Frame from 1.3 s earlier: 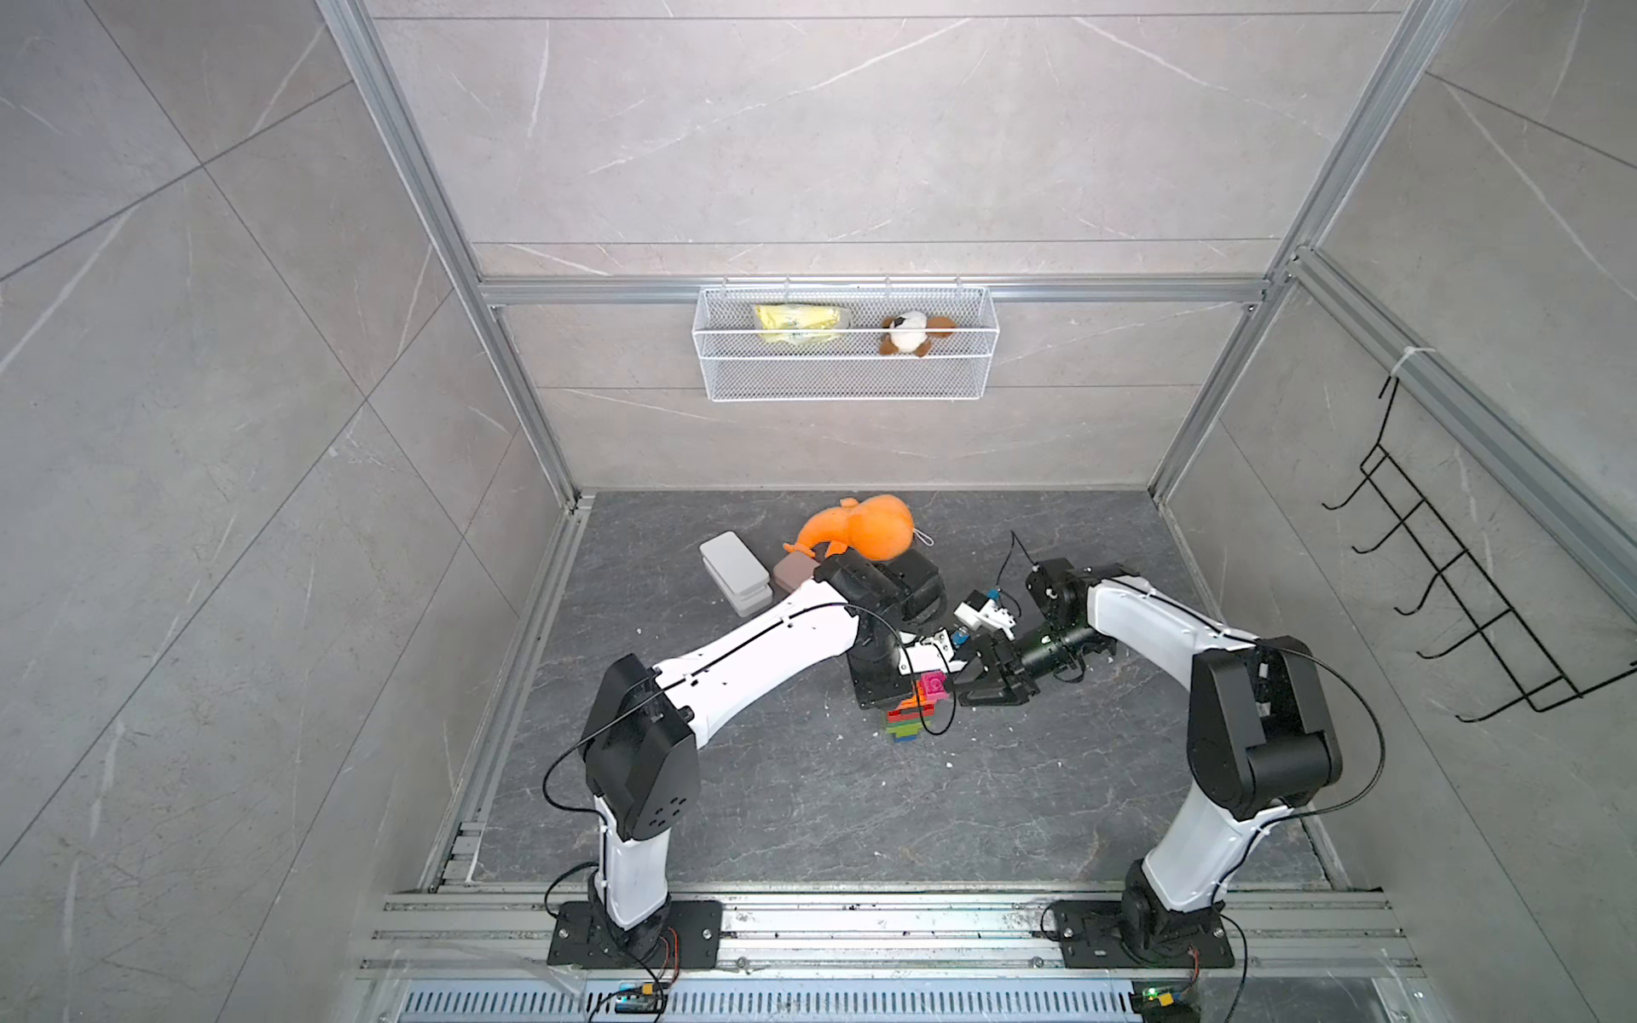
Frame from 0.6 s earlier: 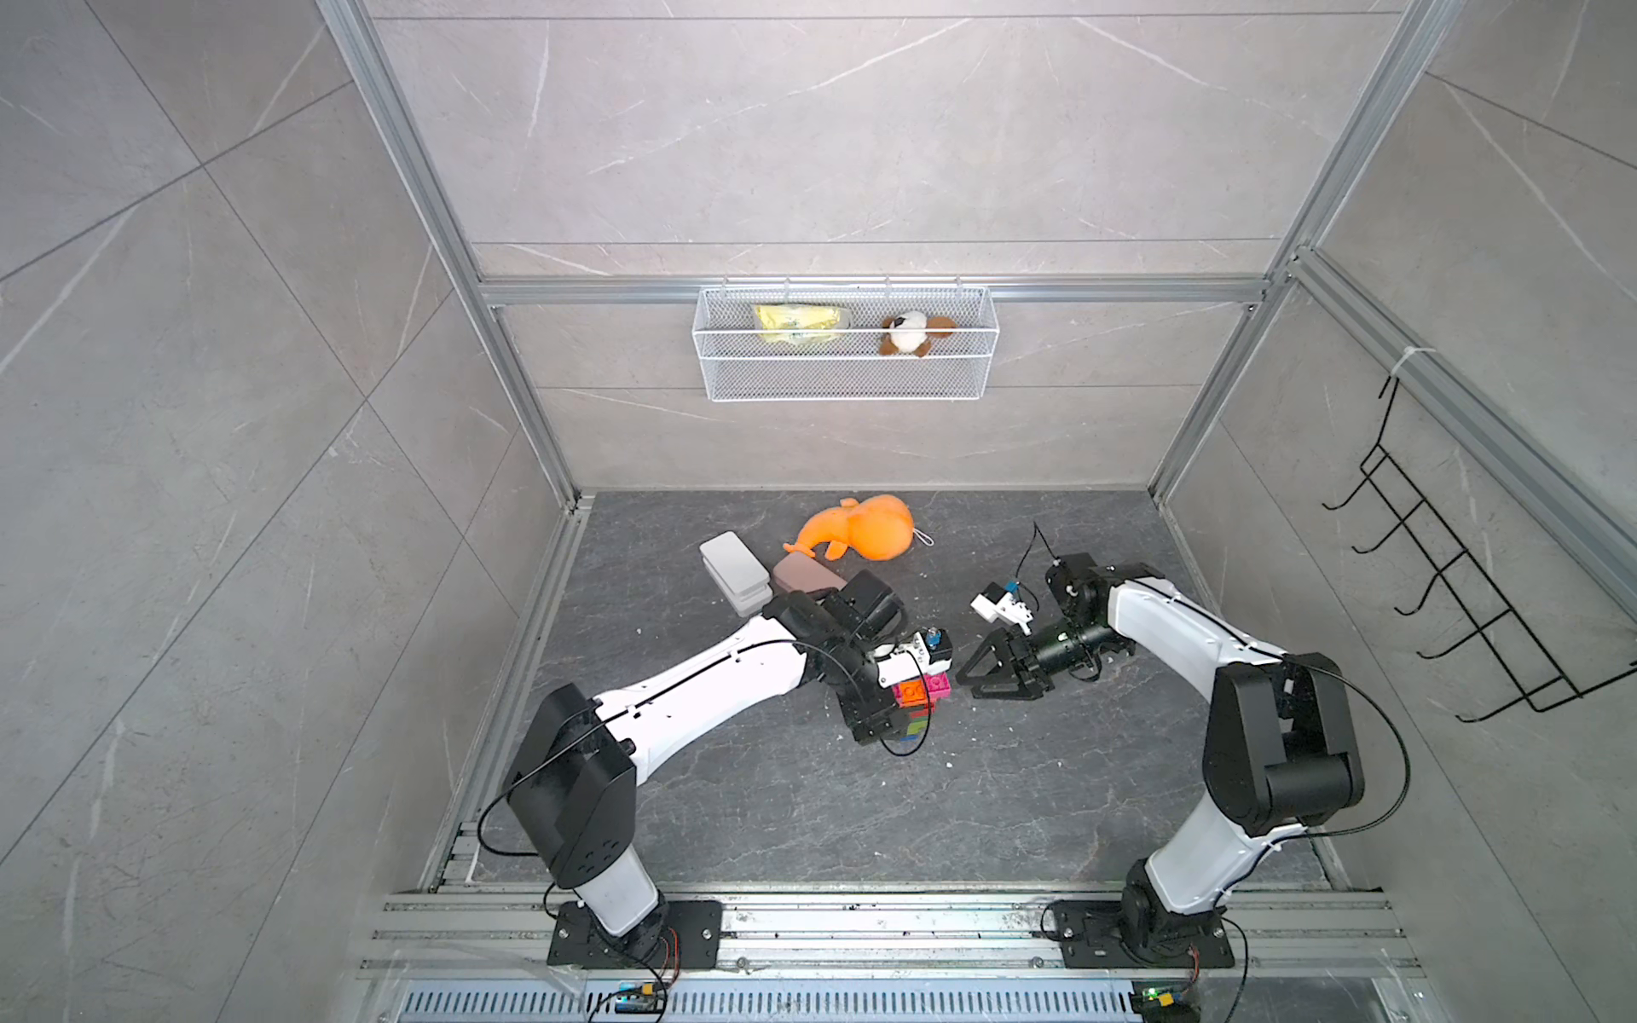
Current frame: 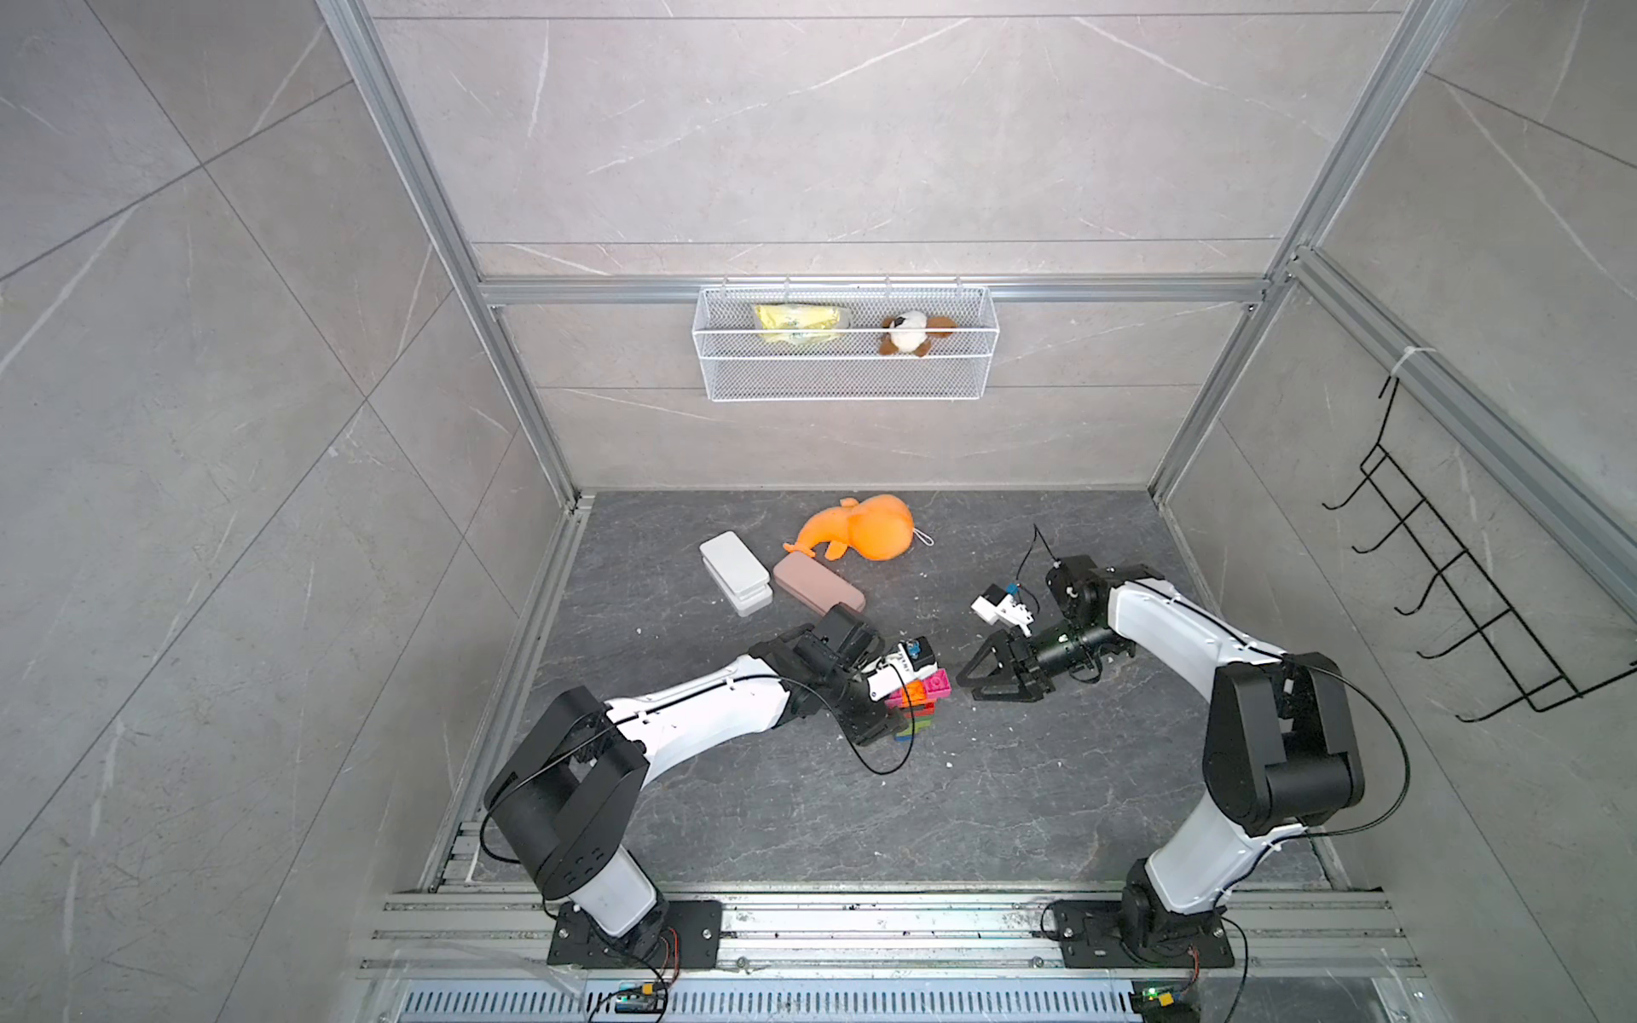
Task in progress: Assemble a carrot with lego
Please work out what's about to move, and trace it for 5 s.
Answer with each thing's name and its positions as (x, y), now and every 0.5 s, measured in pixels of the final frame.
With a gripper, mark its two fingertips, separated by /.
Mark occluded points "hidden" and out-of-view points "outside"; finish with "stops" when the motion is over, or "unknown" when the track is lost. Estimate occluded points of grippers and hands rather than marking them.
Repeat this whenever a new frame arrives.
multicolored lego carrot: (913, 703) (916, 703) (911, 699) (899, 693) (894, 704) (887, 708) stops
robot's left gripper: (889, 691)/(905, 728) (900, 696)/(909, 716) (886, 694)/(897, 707) (884, 690)/(895, 691) (880, 704)/(891, 699) (871, 711)/(888, 696) (849, 708)/(876, 688) (784, 689)/(824, 677) (622, 653)/(690, 637) (598, 661)/(661, 645) (594, 655)/(656, 637)
robot's right gripper: (959, 683)/(974, 696) (959, 683)/(974, 696) (960, 685)/(975, 699) (960, 684)/(975, 698) (960, 684)/(976, 698) (961, 686)/(977, 699) (961, 687)/(979, 700) (983, 682)/(1019, 687) (1058, 660)/(1127, 665) (1059, 636)/(1126, 642) (1055, 636)/(1118, 642)

